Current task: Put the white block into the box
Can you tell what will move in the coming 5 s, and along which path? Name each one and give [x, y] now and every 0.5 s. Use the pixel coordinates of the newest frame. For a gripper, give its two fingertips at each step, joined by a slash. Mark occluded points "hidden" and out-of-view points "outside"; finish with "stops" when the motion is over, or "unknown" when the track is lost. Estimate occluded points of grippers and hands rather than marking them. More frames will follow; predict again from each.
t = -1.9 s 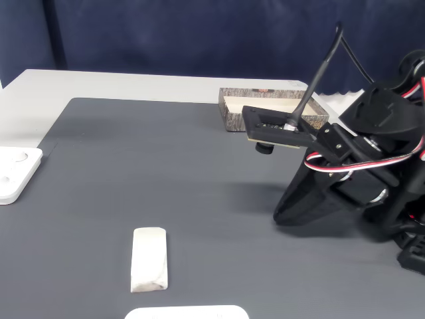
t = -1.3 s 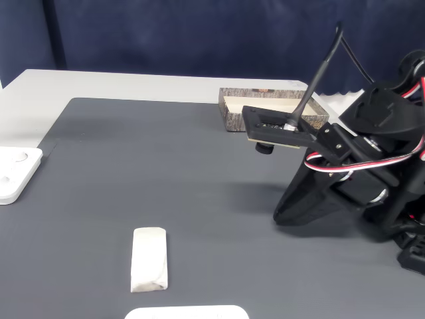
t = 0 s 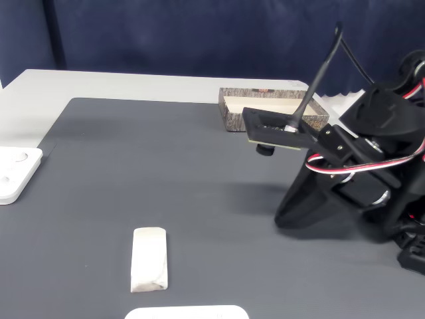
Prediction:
gripper: [297, 233]/[297, 232] [281, 198]/[280, 198] [226, 191]/[225, 191] [180, 213]/[179, 213] [157, 232]/[157, 232] [163, 237]/[162, 237] [165, 239]/[164, 239] [166, 243]/[165, 243] [181, 242]/[181, 241] [169, 236]/[169, 236] [164, 242]/[162, 216]

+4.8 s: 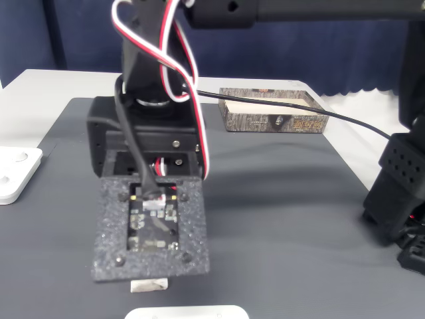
white block: [149, 260] [149, 260] hidden hidden hidden hidden hidden hidden hidden [208, 142] [232, 104]
gripper: [164, 240]/[163, 229] [150, 246]/[150, 204] [146, 254]/[146, 211] [142, 266]/[141, 225] [143, 267]/[142, 225] [146, 273]/[145, 232] [151, 275]/[150, 249] [152, 274]/[152, 254] [170, 241]/[165, 225] [212, 185]/[201, 173] [244, 111]/[238, 102]

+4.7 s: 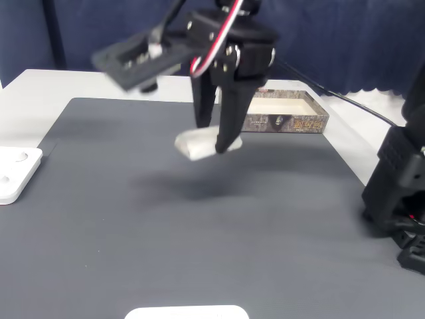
white block: [208, 142] [247, 99] [277, 89] [283, 90] [272, 98] [267, 107] [265, 109] [263, 110] stops
gripper: [222, 149]/[211, 139] [259, 99]/[256, 92] [279, 86]/[284, 82] [279, 91]/[287, 89] [267, 97]/[275, 96] [261, 105]/[269, 103] [260, 108]/[268, 106] [257, 102]/[275, 99] [251, 96]/[273, 91] [257, 88]/[266, 82] [264, 88]/[264, 88]

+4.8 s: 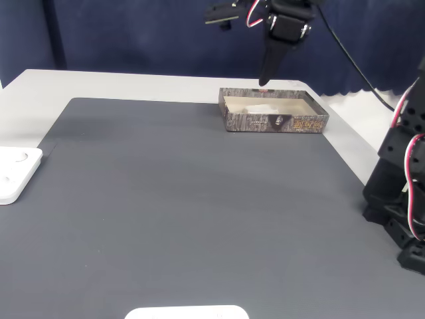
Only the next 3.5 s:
gripper: [261, 86]/[262, 84] [265, 108]/[265, 108] [281, 176]/[281, 176] [305, 219]/[304, 219] [296, 232]/[296, 232] stops

